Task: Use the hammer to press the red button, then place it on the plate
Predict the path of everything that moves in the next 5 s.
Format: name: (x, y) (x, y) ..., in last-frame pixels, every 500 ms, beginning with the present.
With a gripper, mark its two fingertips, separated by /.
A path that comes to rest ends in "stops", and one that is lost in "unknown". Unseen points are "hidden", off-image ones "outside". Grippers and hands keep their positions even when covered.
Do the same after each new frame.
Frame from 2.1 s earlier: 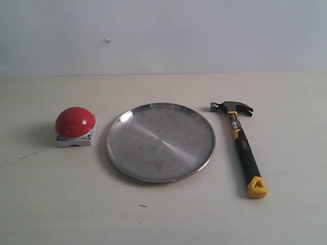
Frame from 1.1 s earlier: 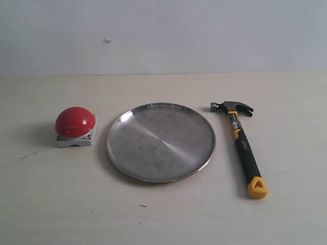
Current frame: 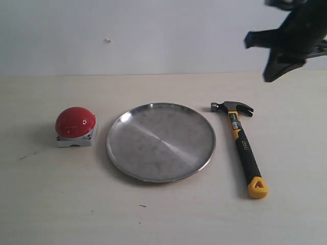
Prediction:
black and yellow claw hammer: (244, 146) (244, 146) (244, 146) (244, 146) (246, 139) (244, 106) (232, 81) (145, 82) (144, 81) (151, 80) (144, 76)
robot's left gripper: outside outside outside outside outside outside outside outside (105, 116)/(116, 117) (151, 122)/(174, 134) (144, 120)/(169, 131)
robot's right gripper: (261, 81)/(261, 81) (223, 110)/(241, 111) (229, 120)/(249, 120) (227, 127)/(246, 127) (229, 126)/(241, 127) (236, 64)/(249, 64) (211, 34)/(227, 33) (131, 53)/(147, 53) (130, 53)/(146, 53) (134, 56)/(150, 55) (135, 55)/(151, 54)

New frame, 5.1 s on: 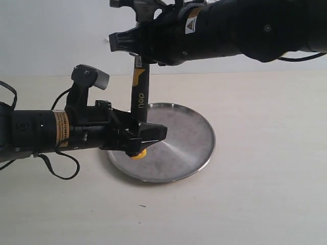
black and yellow claw hammer: (142, 75) (141, 79) (141, 84) (132, 82) (117, 75) (106, 66) (113, 53) (119, 40) (125, 33) (125, 28) (115, 23)
robot's left gripper: (142, 119)/(167, 131) (147, 107)/(170, 117) (156, 115)/(164, 118) (159, 115)/(166, 119) (124, 113)/(127, 115) (113, 81)/(117, 80) (112, 65)/(115, 63) (132, 61)/(136, 62) (141, 49)/(147, 53) (142, 46)/(149, 51) (111, 33)/(118, 36)
robot's right gripper: (131, 49)/(147, 48) (133, 53)/(149, 53) (131, 56)/(147, 57) (132, 50)/(154, 49) (175, 43)/(205, 30) (161, 103)/(178, 95) (143, 87)/(150, 72) (134, 54)/(142, 46) (126, 26)/(136, 21) (116, 25)/(126, 22) (123, 21)/(134, 19)

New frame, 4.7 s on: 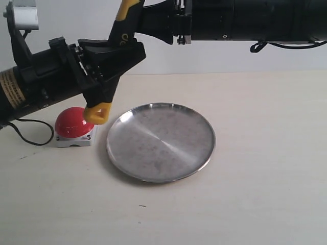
black and yellow claw hammer: (124, 27) (110, 21) (116, 22) (132, 26) (144, 30) (164, 26) (160, 49) (143, 48) (122, 24) (120, 23) (119, 20)
robot's left gripper: (136, 41)/(142, 46) (111, 35)/(118, 39) (137, 45)/(144, 50) (137, 44)/(144, 49) (131, 41)/(152, 54) (110, 49)/(125, 58) (110, 58)/(113, 61) (112, 74)/(122, 89) (137, 77)/(148, 90) (143, 79)/(146, 82) (142, 75)/(145, 78)
robot's right gripper: (122, 22)/(131, 20) (118, 23)/(130, 20) (103, 30)/(115, 23) (107, 27)/(112, 25) (111, 31)/(118, 31) (152, 22)/(163, 20) (152, 107)/(159, 98) (129, 41)/(140, 37) (100, 32)/(111, 30) (97, 32)/(108, 30) (88, 31)/(109, 29)

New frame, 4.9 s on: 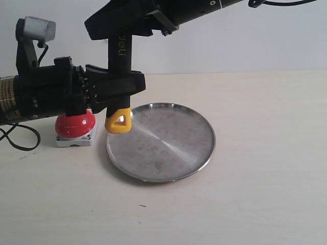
black and yellow claw hammer: (120, 21) (119, 13) (98, 18) (95, 21) (93, 24) (92, 25) (106, 10) (142, 3) (143, 61) (111, 98) (102, 93)
robot's left gripper: (142, 76)/(145, 79) (140, 69)/(143, 70) (146, 68)/(148, 69) (142, 64)/(145, 64) (149, 70)/(152, 71) (151, 71)/(154, 73) (146, 63)/(157, 67) (153, 102)/(158, 126) (10, 85)/(10, 85) outside outside
robot's right gripper: (90, 31)/(109, 29) (83, 19)/(105, 19) (54, 13)/(81, 12) (75, 51)/(96, 40) (66, 48)/(87, 42) (65, 48)/(79, 45) (88, 21)/(99, 18) outside (132, 55)/(143, 51) (94, 110)/(105, 105) (90, 90)/(101, 85)

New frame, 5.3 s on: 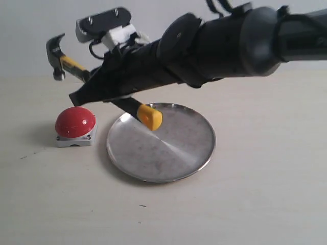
black and yellow claw hammer: (100, 86) (100, 78) (151, 72) (151, 85) (151, 97) (155, 113) (159, 128) (162, 138) (165, 141) (169, 148) (171, 151)
robot's right gripper: (90, 92)/(101, 87) (88, 76)/(99, 71) (137, 70)/(148, 67) (143, 92)/(155, 90) (139, 94)/(146, 96) (145, 117)/(152, 121) (149, 126)/(156, 130) (153, 133)/(159, 138) (153, 135)/(163, 140) (162, 122)/(177, 129) (204, 87)/(215, 89)

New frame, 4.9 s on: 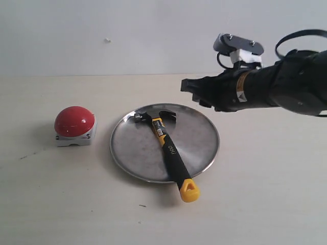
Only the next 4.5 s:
robot's right gripper: (191, 97)/(207, 100) (256, 64)/(256, 64) (301, 66)/(301, 66) outside outside outside outside outside stops

